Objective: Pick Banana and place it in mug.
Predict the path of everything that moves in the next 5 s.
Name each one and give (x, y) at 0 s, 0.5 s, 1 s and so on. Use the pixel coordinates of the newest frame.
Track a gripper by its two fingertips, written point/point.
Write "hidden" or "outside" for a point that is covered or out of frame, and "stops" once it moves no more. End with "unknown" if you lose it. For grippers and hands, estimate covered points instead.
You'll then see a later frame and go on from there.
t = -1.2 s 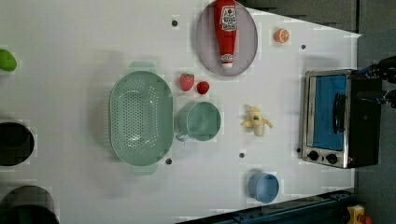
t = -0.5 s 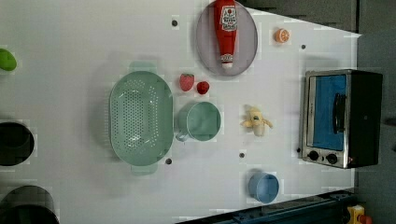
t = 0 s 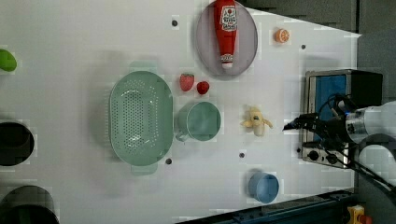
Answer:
yellow peeled banana toy: (257, 121) (257, 121) (256, 121) (254, 118) (283, 112) (345, 102) (303, 119) (228, 137) (206, 125) (202, 120) (202, 121)
black robot gripper: (283, 129)/(305, 145) (266, 120)/(284, 133) (252, 114)/(266, 123) (249, 115)/(259, 121) (277, 111)/(287, 116) (338, 100)/(350, 109) (293, 117)/(305, 125) (220, 136)/(231, 143) (207, 124)/(221, 137) (220, 122)/(241, 140) (290, 108)/(306, 135)

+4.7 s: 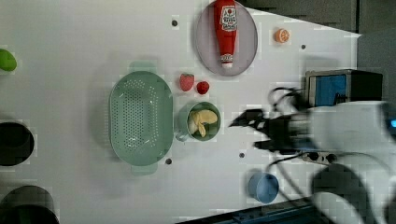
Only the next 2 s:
black robot gripper: (229, 126)/(253, 145) (335, 97)/(345, 129) (375, 111)/(390, 142) (371, 115)/(388, 146) (358, 115)/(375, 144)

